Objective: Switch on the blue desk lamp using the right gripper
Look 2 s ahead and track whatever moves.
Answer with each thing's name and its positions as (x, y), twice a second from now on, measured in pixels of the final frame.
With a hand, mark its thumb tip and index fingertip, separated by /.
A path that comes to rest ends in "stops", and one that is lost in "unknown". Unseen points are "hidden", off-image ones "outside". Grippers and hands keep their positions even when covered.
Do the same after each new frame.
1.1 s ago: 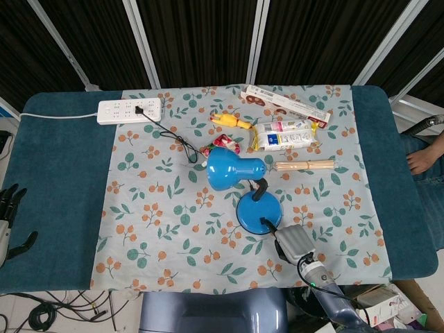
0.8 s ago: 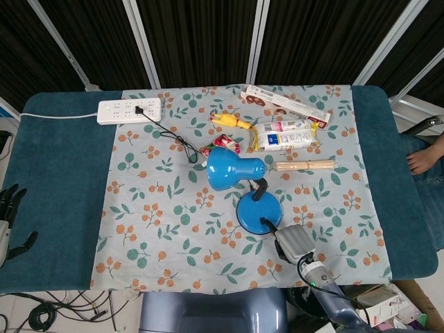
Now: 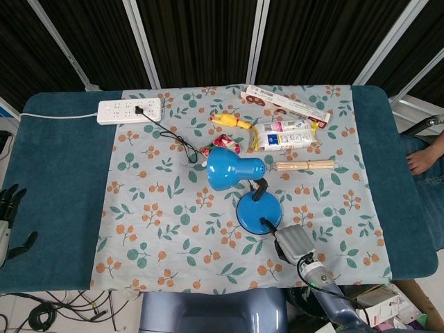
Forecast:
right robot hand: (277, 241)/(262, 220) (277, 243)/(262, 220) (278, 245)/(262, 221) (287, 237)/(274, 211) (324, 232)/(319, 193)

